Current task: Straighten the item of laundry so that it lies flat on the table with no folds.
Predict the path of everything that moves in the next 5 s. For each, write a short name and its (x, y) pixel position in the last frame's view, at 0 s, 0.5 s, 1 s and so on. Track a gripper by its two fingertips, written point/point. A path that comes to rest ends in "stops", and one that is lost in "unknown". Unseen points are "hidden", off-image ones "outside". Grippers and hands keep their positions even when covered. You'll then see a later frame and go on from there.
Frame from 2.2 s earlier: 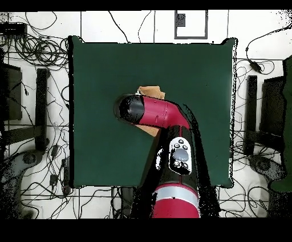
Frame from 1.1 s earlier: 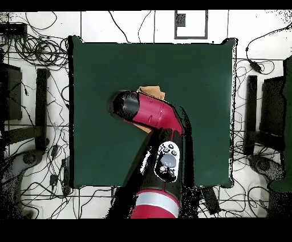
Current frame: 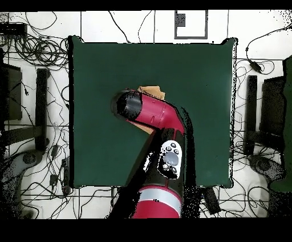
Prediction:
gripper: (137, 94)/(146, 99) (142, 94)/(150, 99) (151, 94)/(159, 99) (151, 94)/(159, 100) (151, 94)/(158, 100) (145, 90)/(153, 95) (142, 84)/(151, 89) (144, 83)/(153, 89) (145, 84)/(153, 89) (142, 84)/(150, 89) (142, 84)/(150, 89)

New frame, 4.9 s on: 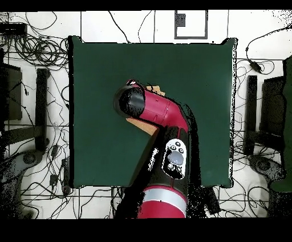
gripper: (142, 84)/(150, 89) (143, 83)/(151, 88) (141, 83)/(149, 88) (141, 84)/(149, 89) (141, 82)/(149, 87) (139, 80)/(147, 85) (137, 80)/(145, 85) (135, 79)/(143, 84) (139, 85)/(147, 89) (139, 89)/(147, 94) (138, 91)/(146, 95)

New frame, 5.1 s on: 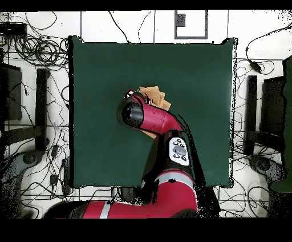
gripper: (138, 91)/(146, 95) (138, 91)/(139, 92) (138, 91)/(138, 91) (137, 91)/(137, 91) (140, 92)/(140, 92) (144, 94)/(144, 94) (145, 97)/(145, 97) (145, 98)/(145, 98) (144, 101)/(144, 101) (143, 104)/(143, 104) (140, 112)/(140, 112)

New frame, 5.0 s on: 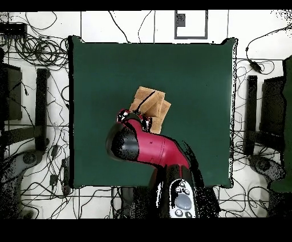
tan towel: (148, 112) (148, 113) (148, 114) (147, 116) (147, 117) (146, 118) (146, 118) (146, 119) (143, 124) (141, 128) (140, 129)
gripper: (140, 111)/(140, 111) (143, 118)/(143, 118) (145, 122)/(145, 122) (144, 127)/(144, 127) (138, 133)/(138, 133) (137, 135)/(137, 135) (137, 135)/(137, 135) (136, 140)/(136, 140) (126, 147)/(126, 147) (123, 154)/(123, 154) (123, 152)/(123, 152)

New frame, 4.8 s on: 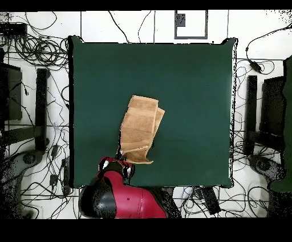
gripper: (123, 154)/(123, 154) (123, 151)/(123, 151) (118, 147)/(127, 150) (117, 148)/(127, 151) (114, 148)/(123, 151) (123, 145)/(132, 149) (135, 134)/(144, 138) (150, 124)/(159, 129) (154, 117)/(162, 122) (151, 114)/(159, 118) (147, 112)/(155, 115)

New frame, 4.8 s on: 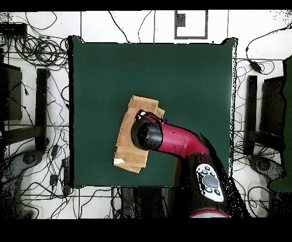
gripper: (148, 112)/(156, 116) (147, 111)/(155, 115) (150, 105)/(158, 108) (154, 96)/(163, 99) (154, 91)/(163, 94) (151, 91)/(160, 93) (151, 91)/(160, 93) (153, 90)/(162, 92) (154, 92)/(164, 94) (153, 100)/(162, 101) (151, 105)/(161, 106)

